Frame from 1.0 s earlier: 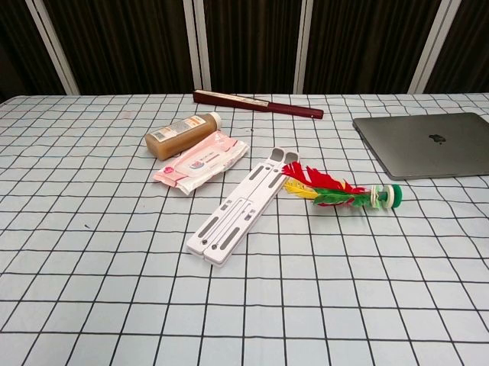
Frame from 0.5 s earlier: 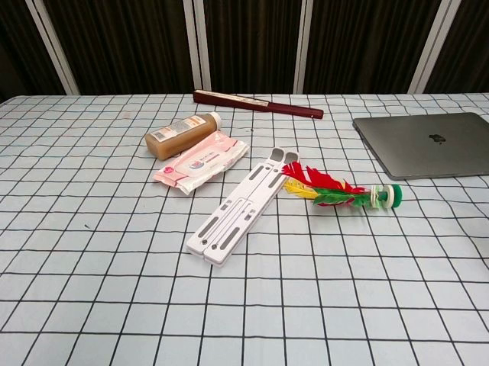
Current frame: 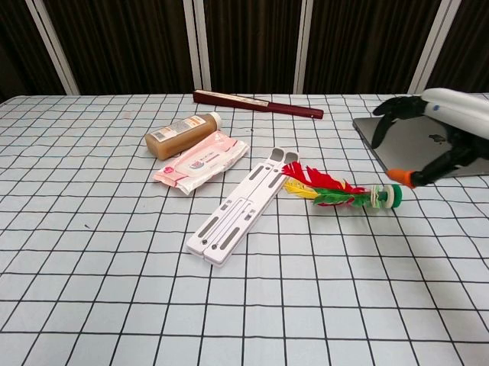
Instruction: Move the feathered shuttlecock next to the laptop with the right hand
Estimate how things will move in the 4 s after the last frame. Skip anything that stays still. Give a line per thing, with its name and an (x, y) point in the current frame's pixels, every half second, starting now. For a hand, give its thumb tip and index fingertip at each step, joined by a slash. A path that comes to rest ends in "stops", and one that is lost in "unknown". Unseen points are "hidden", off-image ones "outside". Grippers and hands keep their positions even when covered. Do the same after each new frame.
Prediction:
colorful feathered shuttlecock: (341, 190) (341, 190) (338, 190) (330, 192) (322, 113) (403, 126) (440, 146) (441, 151) (450, 156)
right robot hand: (387, 173)/(374, 147) (314, 173)/(308, 155) (299, 169)/(297, 157) (298, 152)/(298, 143) (347, 94)/(349, 72) (426, 73)/(424, 49) (459, 100)/(464, 78) (469, 113)/(465, 90) (474, 125)/(459, 104)

